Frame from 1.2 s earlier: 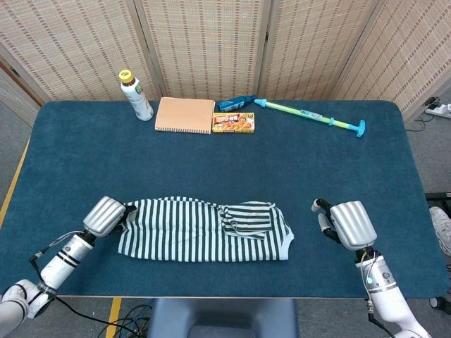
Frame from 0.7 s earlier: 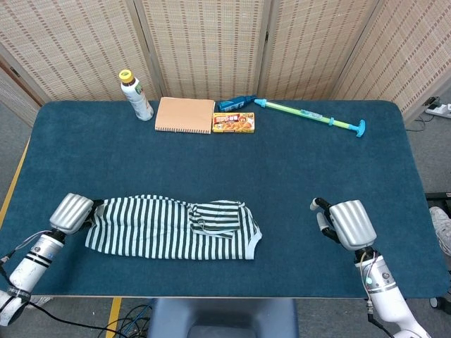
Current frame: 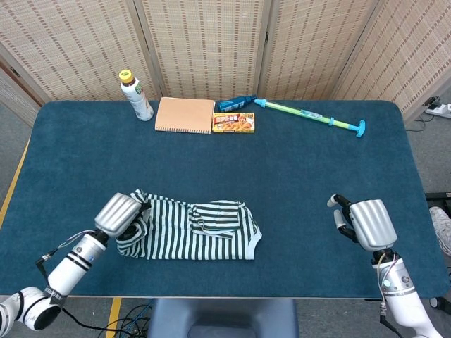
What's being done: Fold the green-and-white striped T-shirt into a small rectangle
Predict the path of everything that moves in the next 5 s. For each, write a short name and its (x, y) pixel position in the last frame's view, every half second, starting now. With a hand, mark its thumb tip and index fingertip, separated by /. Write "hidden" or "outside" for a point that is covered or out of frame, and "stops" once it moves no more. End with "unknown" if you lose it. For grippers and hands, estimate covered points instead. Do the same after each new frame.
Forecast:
green-and-white striped T-shirt: (188, 228) (205, 229) (213, 227) (215, 227) (216, 226) (219, 226) stops
left robot hand: (139, 226)/(149, 206) (179, 219)/(188, 202) (217, 223)/(225, 206) (239, 225)/(246, 207) (246, 228)/(253, 209) (256, 227)/(264, 205) (258, 223)/(269, 190) (255, 217)/(259, 186) (255, 215)/(257, 185) (246, 208)/(252, 170) (218, 198)/(229, 157)
right robot hand: (337, 211)/(329, 205) (347, 210)/(339, 204) (351, 210)/(344, 204) (356, 210)/(349, 204) (359, 210)/(352, 204) (365, 211)/(358, 204) (366, 210)/(359, 204) (366, 210)/(359, 204) (367, 210)/(360, 203) stops

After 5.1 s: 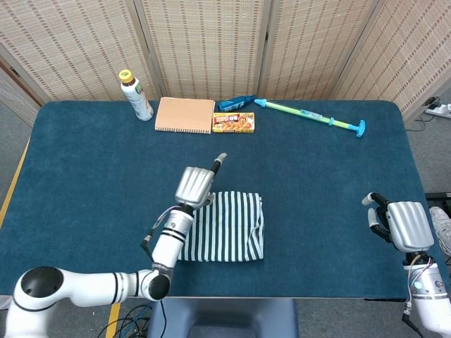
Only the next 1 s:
left robot hand: (213, 196)/(225, 154) (144, 205)/(149, 161) (92, 223)/(88, 180)
right robot hand: (371, 209)/(364, 203) (366, 219)/(357, 201) (369, 229)/(363, 196)

